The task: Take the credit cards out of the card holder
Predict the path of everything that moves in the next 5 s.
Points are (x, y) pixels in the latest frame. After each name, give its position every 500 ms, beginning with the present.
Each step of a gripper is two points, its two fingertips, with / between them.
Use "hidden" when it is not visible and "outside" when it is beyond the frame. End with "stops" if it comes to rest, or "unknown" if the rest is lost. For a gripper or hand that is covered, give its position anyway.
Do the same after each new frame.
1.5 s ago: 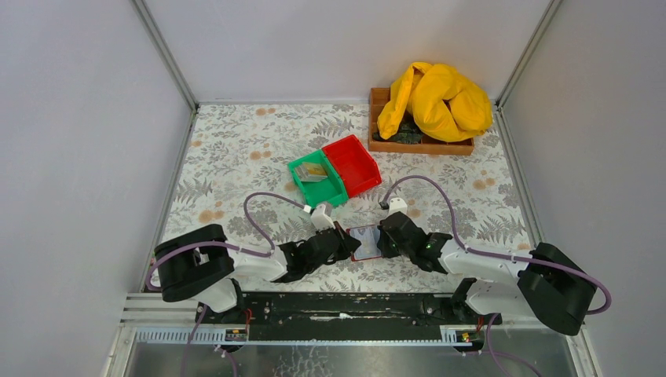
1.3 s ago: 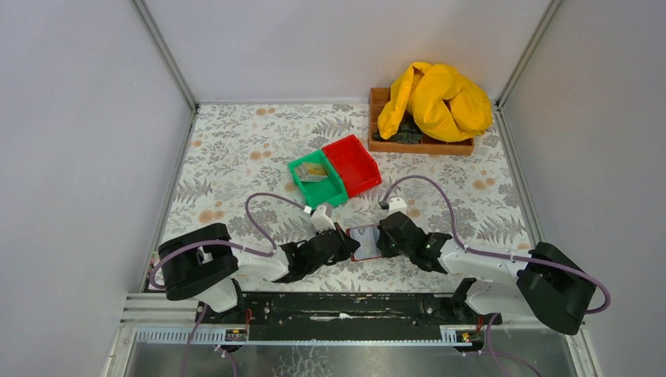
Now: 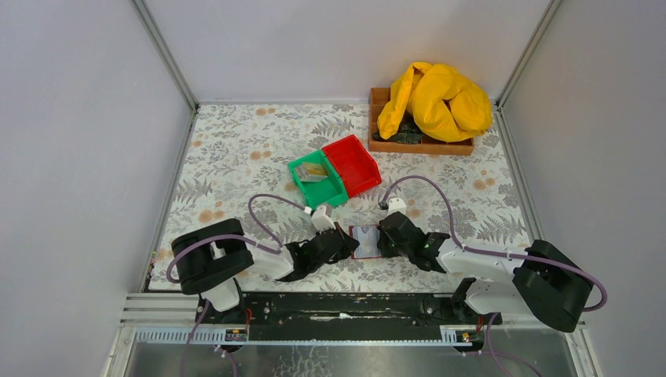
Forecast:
robot's left gripper: (357, 243)/(357, 243) (359, 242)/(359, 242) (359, 242)/(359, 242) (360, 243)/(360, 243) (360, 244)/(360, 244) (361, 243)/(361, 243) (361, 243)/(361, 243) (375, 236)/(375, 236) (377, 240)/(377, 240) (339, 210)/(343, 209) (318, 217)/(322, 216)
robot's right gripper: (378, 243)/(378, 243) (378, 243)/(378, 243) (378, 243)/(378, 243) (379, 242)/(379, 242) (379, 242)/(379, 242) (379, 242)/(379, 242) (379, 242)/(379, 242) (379, 242)/(379, 242) (378, 242)/(378, 242) (359, 233)/(383, 226) (351, 230)/(373, 225)

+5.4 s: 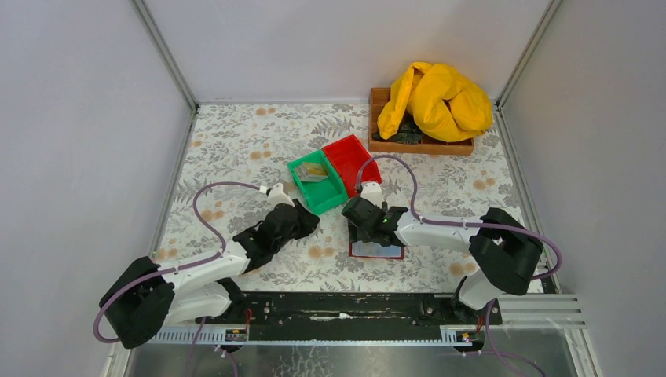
robot's left gripper: (315, 219)/(319, 218) (315, 223)/(319, 222) (314, 225)/(318, 223) (315, 225)/(319, 224) (327, 225)/(330, 223) (337, 236)/(338, 235) (350, 241)/(350, 241) (362, 251)/(363, 251) (366, 250)/(366, 250) (367, 250)/(367, 250) (376, 242)/(376, 242)
robot's right gripper: (353, 232)/(374, 228) (355, 234)/(375, 231) (355, 233)/(373, 231) (356, 234)/(373, 232) (356, 238)/(373, 236) (358, 238)/(373, 237) (356, 237)/(370, 237) (356, 239)/(369, 239) (358, 238)/(372, 238) (359, 237)/(377, 236) (370, 233)/(389, 233)

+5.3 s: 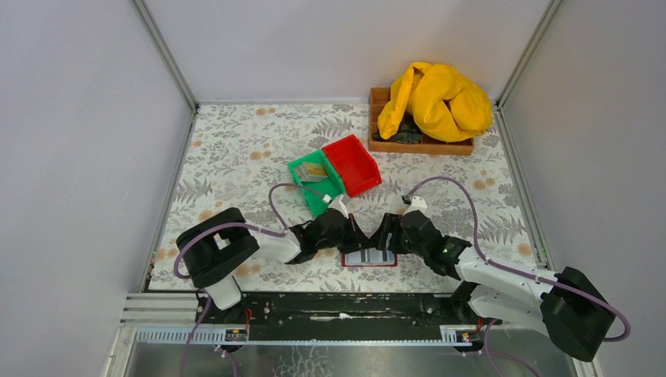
robot's left gripper: (373, 245)/(373, 245) (366, 240)/(366, 240) (360, 246)/(366, 245) (362, 249)/(369, 248) (365, 250)/(371, 248) (368, 250)/(374, 249) (374, 251)/(378, 249) (374, 243)/(374, 243) (357, 256)/(357, 256) (357, 256)/(357, 256) (352, 258)/(352, 258)
robot's right gripper: (371, 237)/(389, 238) (375, 239)/(390, 239) (383, 242)/(383, 242) (381, 242)/(381, 242) (381, 242)/(381, 242) (381, 242)/(381, 242) (381, 242)/(381, 242) (371, 245)/(381, 243) (365, 248)/(373, 246) stops

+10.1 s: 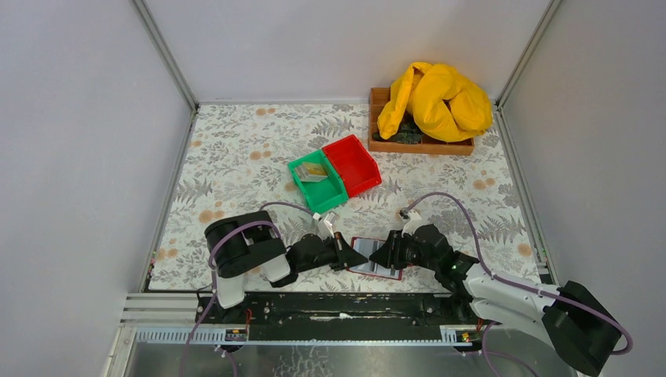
robot's left gripper: (366, 259)/(366, 259) (367, 256)/(367, 256) (367, 256)/(367, 256) (361, 251)/(361, 251) (353, 250)/(353, 250) (353, 251)/(353, 251) (355, 250)/(355, 250) (356, 249)/(356, 249) (355, 248)/(355, 248) stops
robot's right gripper: (369, 257)/(374, 255) (370, 256)/(375, 254) (370, 255)/(374, 254) (366, 252)/(368, 252) (361, 256)/(363, 254) (359, 253)/(362, 251) (371, 271)/(374, 270) (365, 293)/(369, 292) (367, 295)/(368, 294) (381, 275)/(381, 275) (374, 264)/(380, 262)

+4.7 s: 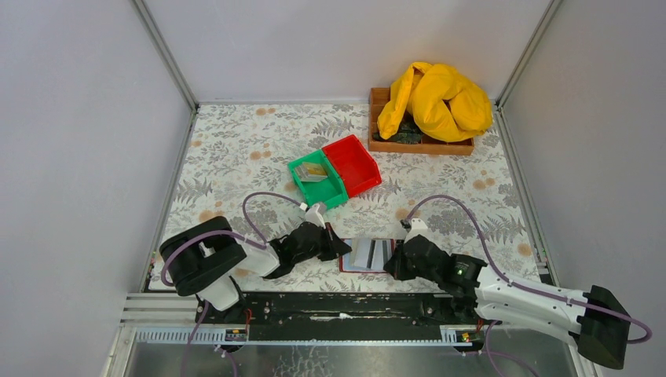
white card with black stripe: (365, 254) (366, 254) (366, 254) (366, 254) (369, 253) (374, 250) (378, 247) (370, 252) (365, 257) (364, 253) (360, 245)
robot's left gripper: (350, 249)/(350, 249) (351, 249)/(351, 249) (351, 250)/(351, 250) (351, 250)/(351, 250) (351, 250)/(351, 250) (350, 250)/(351, 250) (347, 240)/(361, 241) (358, 236)/(365, 242) (364, 241)/(365, 243) (365, 241)/(365, 241) (349, 215)/(349, 215)
robot's right gripper: (384, 266)/(384, 266) (373, 261)/(380, 259) (374, 257)/(379, 257) (372, 258)/(376, 258) (375, 255)/(375, 255) (382, 255)/(382, 255) (388, 249)/(388, 249) (379, 258)/(379, 258) (377, 263)/(377, 263) (378, 261)/(378, 261) (387, 248)/(392, 245)

